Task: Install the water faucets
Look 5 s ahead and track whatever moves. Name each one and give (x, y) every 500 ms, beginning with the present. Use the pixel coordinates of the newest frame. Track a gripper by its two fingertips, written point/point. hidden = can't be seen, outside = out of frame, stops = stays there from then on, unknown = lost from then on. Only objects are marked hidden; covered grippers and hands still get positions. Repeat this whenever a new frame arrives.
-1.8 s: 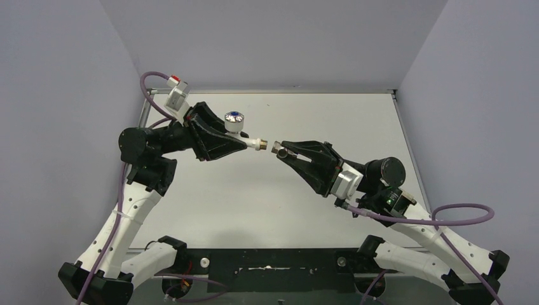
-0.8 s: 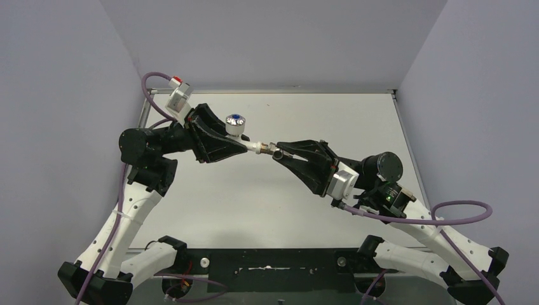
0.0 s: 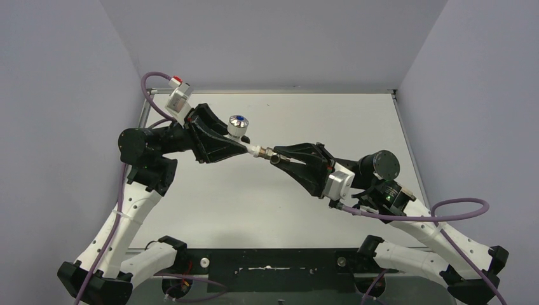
white faucet with chrome knob: (243, 139) (243, 138) (243, 137) (243, 136) (243, 135) (242, 134) (242, 134) (241, 129) (239, 122) (238, 124) (237, 125)
metal tee pipe fitting: (277, 157) (280, 156) (279, 156) (274, 158) (273, 157) (274, 154) (276, 152) (280, 152) (285, 154) hidden (300, 195)
robot's left gripper: (249, 142)/(247, 147) (249, 141)/(248, 146) (249, 140)/(248, 145) (249, 138)/(248, 143) (250, 139)/(249, 144) (250, 139)/(249, 144) (250, 140)/(249, 144) (248, 137)/(248, 142) (245, 127)/(247, 130) (242, 131)/(244, 134) (241, 132)/(243, 135)
robot's right gripper: (272, 157)/(274, 151) (278, 151)/(281, 145) (274, 157)/(276, 151) (267, 161)/(269, 155) (268, 157)/(270, 151) (270, 153)/(272, 147) (272, 151)/(274, 144) (283, 150)/(285, 144) (285, 160)/(289, 157) (300, 191)/(304, 190) (300, 193)/(303, 192)

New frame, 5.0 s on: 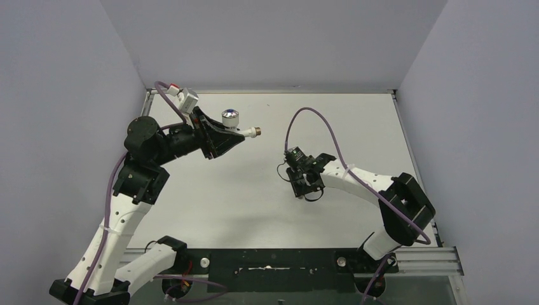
white faucet with chrome knob: (237, 126) (236, 126) (236, 126) (236, 127) (237, 130) (239, 135) stops
robot's left gripper: (241, 132)/(243, 135) (241, 132)/(243, 135) (240, 132)/(242, 135) (241, 131)/(243, 135) (245, 137)/(245, 142) (246, 141)/(246, 146) (247, 142)/(247, 147) (247, 142)/(247, 147) (247, 142)/(247, 147) (247, 142)/(247, 149) (248, 141)/(247, 157)
robot's right gripper: (300, 194)/(303, 192) (300, 196)/(303, 195) (297, 197)/(305, 195) (288, 164)/(301, 159) (278, 150)/(286, 132) (263, 150)/(266, 131) (258, 147)/(260, 130) (256, 149)/(257, 132) (254, 147)/(254, 140) stops

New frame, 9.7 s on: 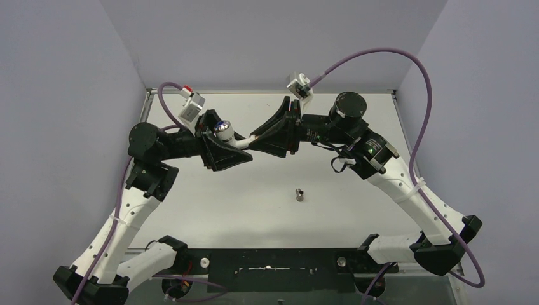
white faucet with chrome knob: (234, 137) (235, 136) (236, 134) (236, 133) (235, 133) (234, 132) (236, 134) (237, 133) (237, 130) (233, 128) (227, 128)
robot's left gripper: (254, 146)/(253, 155) (254, 146)/(253, 155) (254, 145)/(253, 154) (253, 145)/(253, 152) (253, 146)/(253, 151) (254, 146)/(253, 150) (255, 146)/(255, 150) (255, 147)/(255, 151) (255, 145)/(255, 149) (246, 135)/(248, 138) (239, 138)/(242, 141)
robot's right gripper: (249, 143)/(249, 137) (250, 142)/(251, 136) (253, 139)/(254, 133) (252, 137)/(253, 131) (250, 139)/(250, 133) (249, 139)/(250, 133) (258, 140)/(263, 126) (260, 133)/(266, 121) (271, 128)/(281, 117) (295, 147)/(312, 143) (296, 183)/(312, 178)

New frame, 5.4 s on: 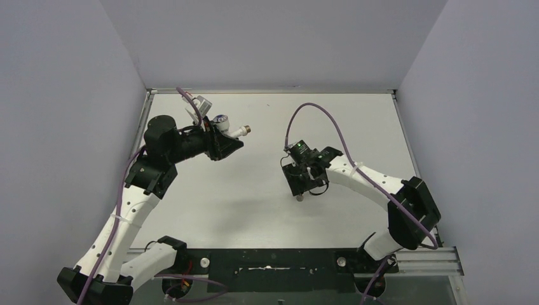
white faucet with chrome knob: (227, 130) (227, 130) (227, 130) (227, 130) (227, 130) (227, 131) (227, 131) (230, 131) (233, 129) (237, 136) (239, 144)
metal tee pipe fitting: (300, 195) (300, 195) (300, 195) (300, 195) (300, 195) (300, 195) (300, 195) (297, 160) (295, 141) (292, 150) (289, 152)
robot's left gripper: (239, 139)/(242, 141) (239, 140)/(242, 142) (239, 140)/(242, 142) (239, 140)/(242, 142) (239, 140)/(242, 143) (239, 141)/(242, 143) (239, 141)/(242, 143) (242, 142)/(244, 144) (248, 140)/(250, 143) (253, 150)/(253, 154) (257, 160)/(255, 165)
robot's right gripper: (296, 193)/(308, 188) (298, 196)/(306, 192) (297, 195)/(304, 192) (298, 196)/(304, 192) (297, 196)/(304, 193) (298, 198)/(304, 195) (300, 197)/(303, 195) (293, 162)/(297, 160) (294, 141)/(297, 138) (288, 153)/(290, 147) (284, 159)/(285, 153)

